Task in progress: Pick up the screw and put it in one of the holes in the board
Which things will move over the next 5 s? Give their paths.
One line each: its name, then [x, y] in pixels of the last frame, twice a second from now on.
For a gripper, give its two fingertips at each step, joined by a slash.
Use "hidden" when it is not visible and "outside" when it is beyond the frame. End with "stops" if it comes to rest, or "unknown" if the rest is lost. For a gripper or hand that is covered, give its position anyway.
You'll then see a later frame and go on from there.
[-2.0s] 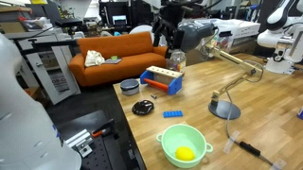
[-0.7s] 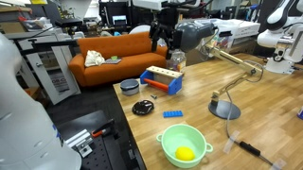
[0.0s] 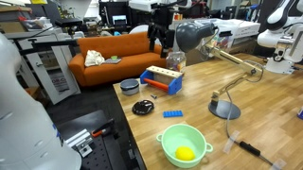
gripper: [163, 58]/[152, 51] [156, 66]/[149, 59] [156, 65]/[149, 58] [153, 69]/[148, 61] [155, 72]/[152, 64] [155, 72]/[152, 64] [156, 72]/[157, 64] [156, 76]/[161, 70] [156, 76]/[161, 69] [157, 77]/[163, 70] [154, 87]/[163, 81]

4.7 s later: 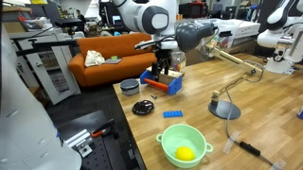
gripper: [158, 81]/[166, 74] [154, 87]/[163, 81] [154, 87]/[163, 81] [150, 89]/[158, 83] [146, 94]/[155, 88] [146, 94]/[156, 88] [147, 94]/[157, 89] [148, 97]/[159, 92] stops

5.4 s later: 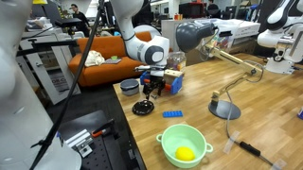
small grey screw: [154, 97] [154, 97] [154, 97] [155, 97] [156, 95] [157, 86] [159, 73] [157, 69] [158, 69] [164, 60] [169, 50]
gripper: [148, 99]/[158, 95] [149, 100]/[159, 96] [153, 99]/[159, 96] [156, 97]/[159, 96] [156, 98]/[158, 96] [160, 87]/[162, 85] [161, 71]/[163, 69] [160, 69]/[161, 67] [159, 69]/[161, 67] [168, 57]/[168, 55] [172, 49]/[172, 48]

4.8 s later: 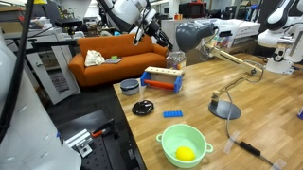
small grey screw: [169, 50] [169, 50] [170, 50] [169, 53] [168, 55] [169, 57] [169, 61] [169, 61] [168, 61] [168, 62] [166, 65]
gripper: [171, 49]/[171, 47] [172, 49]/[172, 47] [173, 49]/[173, 47] [169, 53]/[169, 52] [170, 53]/[169, 52] [171, 55]/[170, 54] [170, 60]/[170, 58] [170, 59]/[170, 58] [170, 60]/[170, 58] [169, 61]/[168, 59] [168, 64]/[167, 62]

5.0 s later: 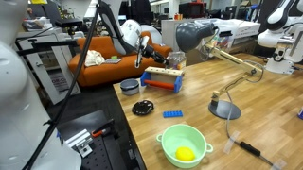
small grey screw: [166, 65] [167, 66] [169, 67] [169, 68] [169, 68] [169, 69] [169, 69] [169, 69] [167, 70] stops
gripper: [168, 64]/[167, 62] [169, 65]/[169, 64] [171, 65]/[170, 64] [171, 65]/[170, 64] [172, 66]/[171, 64] [171, 67]/[171, 66] [171, 67]/[171, 66] [171, 68]/[171, 66] [168, 69]/[168, 67] [168, 71]/[168, 68] [167, 72]/[168, 66]

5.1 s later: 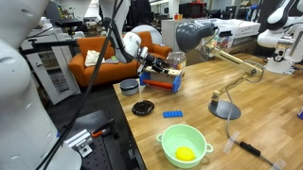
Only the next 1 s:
gripper: [167, 72]/[168, 66] [170, 68]/[170, 61] [165, 58]/[166, 52]

